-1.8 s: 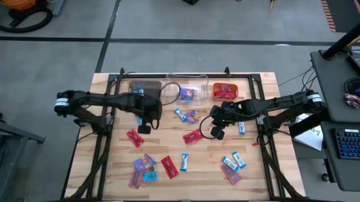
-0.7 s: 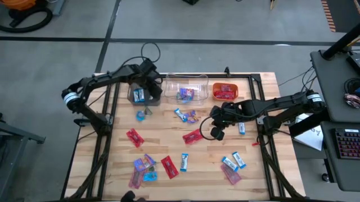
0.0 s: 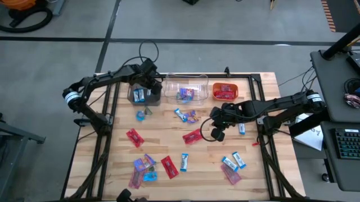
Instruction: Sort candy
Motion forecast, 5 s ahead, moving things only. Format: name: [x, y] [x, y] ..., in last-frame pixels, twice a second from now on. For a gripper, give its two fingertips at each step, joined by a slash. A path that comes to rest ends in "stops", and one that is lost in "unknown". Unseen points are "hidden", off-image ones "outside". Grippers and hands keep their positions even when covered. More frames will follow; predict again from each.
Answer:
blue and white candy bar: [230, 164] [230, 164] [230, 164] [230, 164] [230, 164] hidden hidden hidden [208, 134] [199, 126] [197, 124]
robot's left gripper: [152, 84]/[152, 84] [151, 84]/[153, 86] [161, 95]/[163, 98] [164, 127]/[163, 131] [163, 126]/[162, 130] [166, 121]/[166, 125] [167, 121]/[167, 125] [168, 121]/[168, 126] [180, 128]/[179, 132] [192, 128]/[192, 133] [195, 122]/[195, 127]
robot's right gripper: [212, 125]/[212, 125] [212, 125]/[212, 125] [213, 130]/[213, 130] [225, 149]/[225, 149] [231, 163]/[233, 160] [229, 169]/[233, 163] [227, 163]/[229, 160] [226, 160]/[226, 160] [213, 142]/[214, 142] [199, 124]/[199, 124] [197, 125]/[197, 125]

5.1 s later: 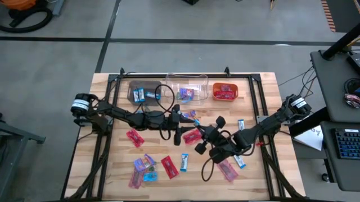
blue and white candy bar: [197, 123] [196, 123] [196, 130] [201, 129] [205, 125] hidden hidden hidden [199, 122] [188, 123] [188, 123]
robot's left gripper: [195, 122]/[195, 127] [194, 124]/[194, 128] [194, 122]/[194, 127] [192, 128]/[192, 128] [182, 120]/[182, 120] [168, 107]/[168, 107] [167, 110]/[167, 110] [172, 112]/[172, 112] [184, 122]/[184, 122] [186, 119]/[186, 126] [187, 121]/[187, 124]
robot's right gripper: [197, 125]/[197, 125] [197, 125]/[197, 125] [197, 126]/[197, 126] [198, 132]/[198, 132] [208, 124]/[208, 124] [206, 124]/[212, 123] [203, 126]/[210, 125] [207, 126]/[208, 126] [199, 123]/[199, 123] [188, 125]/[189, 124] [188, 125]/[188, 124]

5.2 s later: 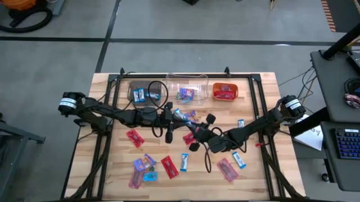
blue and white candy bar: [188, 123] [174, 110] [159, 98] [151, 90] hidden hidden [145, 94] stops
robot's left gripper: [187, 122]/[187, 123] [185, 120]/[185, 120] [162, 100]/[162, 100] [145, 88]/[145, 88] [143, 90]/[146, 92] [149, 91]/[152, 94] [171, 118]/[171, 123] [190, 135]/[190, 140] [189, 134]/[190, 142] [189, 136]/[190, 143] [189, 140]/[189, 141]
robot's right gripper: [187, 125]/[189, 123] [187, 125]/[190, 120] [191, 122]/[195, 116] [192, 123]/[196, 118] [192, 123]/[196, 118] [193, 124]/[196, 120] [200, 136]/[202, 130] [204, 144]/[205, 138] stops

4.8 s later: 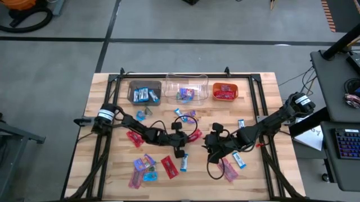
red candy packet: [193, 136] [191, 136] [190, 133] [190, 133] [198, 125] [210, 111] [222, 97] [225, 94] stops
robot's left gripper: [189, 139]/[189, 140] [188, 138]/[188, 139] [187, 134]/[187, 135] [188, 134]/[188, 134] [183, 125]/[182, 129] [175, 115]/[175, 120] [162, 107]/[163, 112] [150, 98]/[151, 103] [150, 98]/[152, 103] [150, 97]/[152, 102] [154, 101]/[155, 106]
robot's right gripper: [203, 146]/[203, 140] [199, 138]/[200, 133] [195, 135]/[196, 129] [194, 133]/[194, 132] [199, 125]/[199, 125] [222, 101]/[222, 101] [226, 94]/[226, 94] [223, 94]/[223, 94] [225, 90]/[225, 90] [227, 87]/[230, 85] [223, 89]/[225, 87]

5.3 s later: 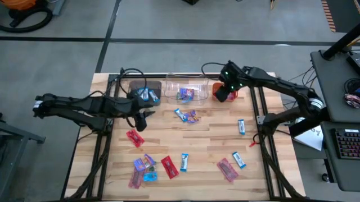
robot's left gripper: [153, 106]/[155, 111] [144, 127]/[146, 131] [128, 135]/[131, 139] [128, 137]/[132, 140] [130, 138]/[134, 139] [128, 138]/[135, 140] [130, 137]/[139, 138] [134, 138]/[139, 139] [138, 138]/[138, 138] [147, 134]/[147, 134] [146, 136]/[148, 136]
robot's right gripper: [219, 92]/[221, 90] [216, 105]/[216, 103] [212, 114]/[213, 113] [213, 116]/[213, 114] [212, 117]/[213, 115] [212, 118]/[213, 115] [212, 118]/[213, 115] [214, 120]/[214, 117] [212, 120]/[213, 117] [210, 120]/[211, 117] [207, 121]/[208, 118]

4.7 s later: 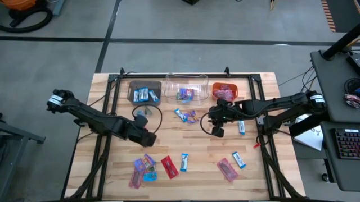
red candy packet: hidden hidden hidden hidden [154, 136] [169, 132] [181, 125] [187, 115] [192, 113] [193, 111] [203, 97]
robot's left gripper: [148, 133]/[148, 133] [144, 137]/[149, 139] [141, 137]/[150, 140] [145, 138]/[149, 140] [147, 139]/[148, 140] [171, 139]/[171, 140] [180, 127]/[180, 128] [184, 115]/[184, 116] [190, 115]/[190, 115] [191, 116]/[193, 118] [169, 105]/[173, 109]
robot's right gripper: [208, 121]/[209, 118] [207, 121]/[208, 118] [207, 121]/[208, 118] [207, 121]/[208, 118] [207, 121]/[208, 119] [195, 128]/[195, 126] [192, 126]/[192, 120] [192, 115]/[195, 107] [192, 115]/[194, 108] [194, 111]/[194, 111] [207, 91]/[207, 91]

